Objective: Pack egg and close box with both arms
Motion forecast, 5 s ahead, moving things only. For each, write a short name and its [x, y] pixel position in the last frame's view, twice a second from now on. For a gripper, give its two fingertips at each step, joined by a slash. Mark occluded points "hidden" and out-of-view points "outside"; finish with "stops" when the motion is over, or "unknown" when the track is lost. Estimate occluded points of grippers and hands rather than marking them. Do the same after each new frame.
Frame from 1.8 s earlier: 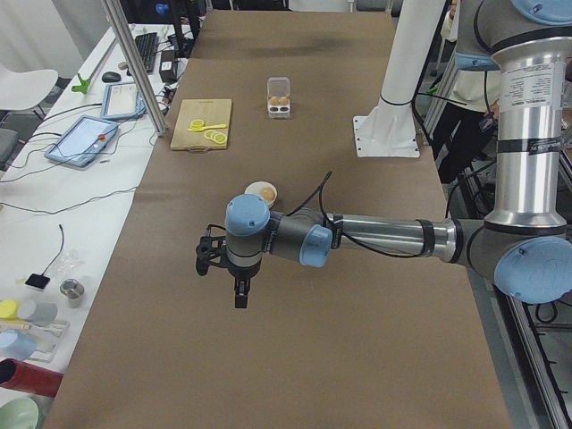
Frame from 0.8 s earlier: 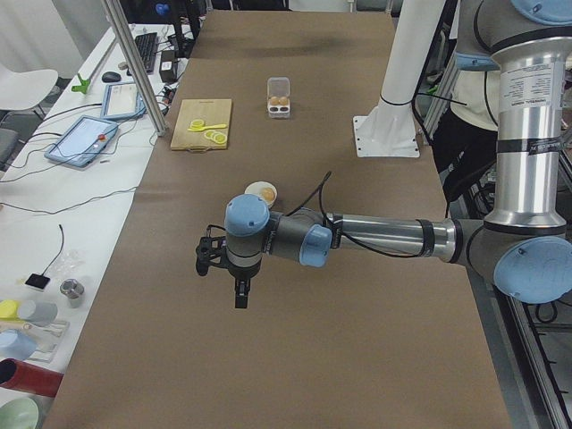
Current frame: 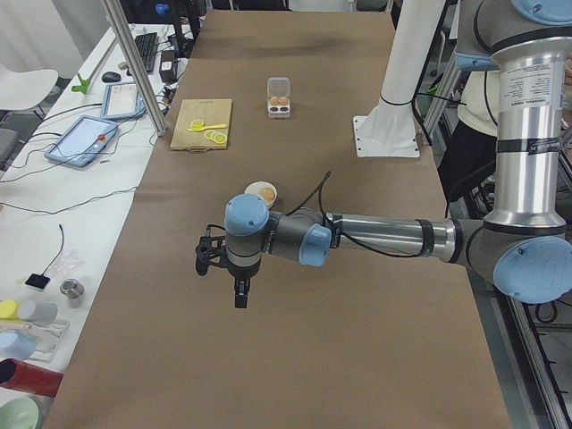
robot's left gripper: [241, 302]/[244, 271] [241, 303]/[243, 271] [241, 303]/[243, 272] [240, 303]/[243, 272] [240, 303]/[243, 272] [239, 303]/[242, 271] [239, 302]/[242, 271] [236, 299]/[240, 268] [228, 290]/[232, 259] [211, 253]/[217, 226] [210, 206]/[221, 183]

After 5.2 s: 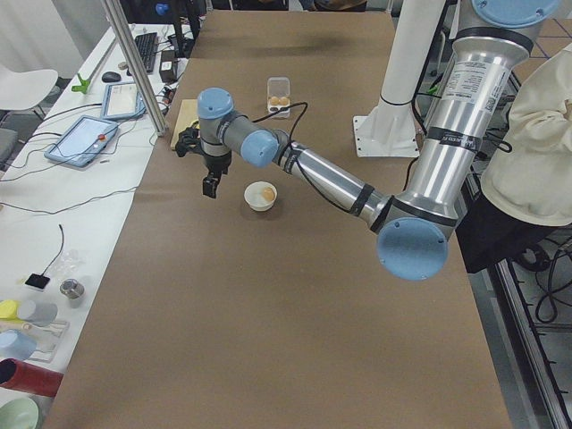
robot's left gripper: [212, 198]/[223, 176] [222, 182]/[231, 161] [223, 185]/[231, 166] [233, 185]/[240, 167] [243, 191]/[250, 174] [252, 195]/[258, 179] [257, 200]/[262, 184] [259, 202]/[265, 187] [260, 201]/[266, 187] stops

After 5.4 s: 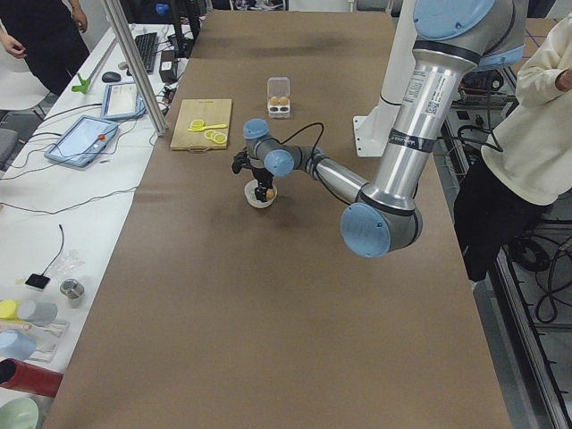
robot's left gripper: [265, 202]/[270, 189] [264, 205]/[270, 192] [264, 207]/[269, 194] [264, 207]/[269, 194] [264, 207]/[269, 194] [264, 207]/[270, 193] [265, 207]/[270, 194] [265, 206]/[270, 195] [265, 203]/[270, 191] [259, 196]/[263, 183] [249, 175]/[252, 162]

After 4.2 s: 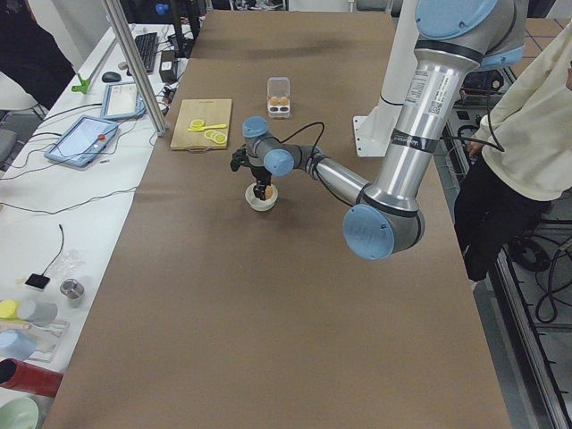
brown egg: [266, 191] hidden hidden hidden hidden [275, 100] [275, 100] [275, 101] [275, 102] stops
robot's left gripper: [264, 200]/[269, 188] [254, 191]/[259, 178] [250, 165]/[252, 152] [262, 139]/[261, 125] [269, 116]/[268, 103] [277, 107]/[276, 94] [284, 105]/[283, 93] [283, 105]/[282, 93] [281, 106]/[280, 93] stops

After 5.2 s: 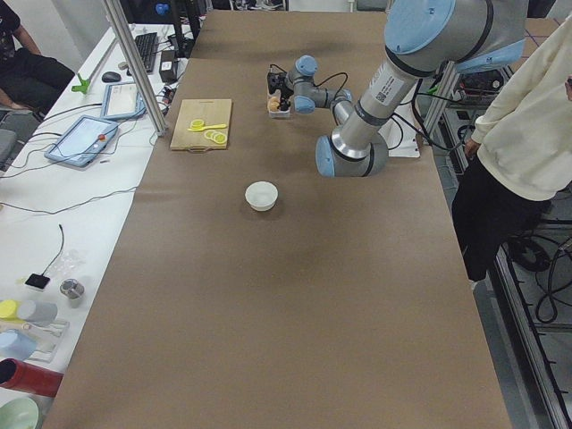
robot's left gripper: [278, 108]/[277, 90] [275, 107]/[274, 89] [265, 109]/[263, 91] [258, 114]/[257, 96] [249, 122]/[247, 102] [237, 129]/[236, 108] [235, 135]/[234, 114] [234, 138]/[233, 117] [234, 141]/[233, 120] [233, 147]/[232, 126] [233, 174]/[236, 153]
robot's right gripper: [278, 1]/outside [278, 0]/outside [277, 5]/outside [273, 18]/[274, 13] [276, 43]/[277, 39] [277, 62]/[277, 62] [277, 75]/[277, 75] [277, 84]/[277, 84] [277, 95]/[277, 95] [276, 99]/[276, 99] [261, 75]/[264, 72]

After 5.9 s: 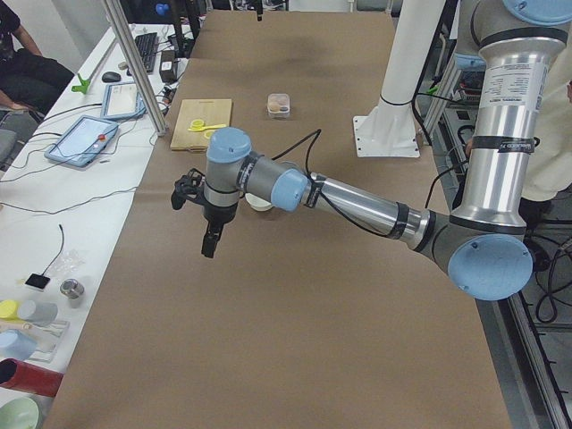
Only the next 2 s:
robot's left gripper: [210, 257]/[219, 230] [224, 293]/[230, 261] [236, 312]/[239, 279] stops
robot's right gripper: [261, 21]/[257, 11] [276, 9]/[274, 2] [282, 7]/[281, 1] stops

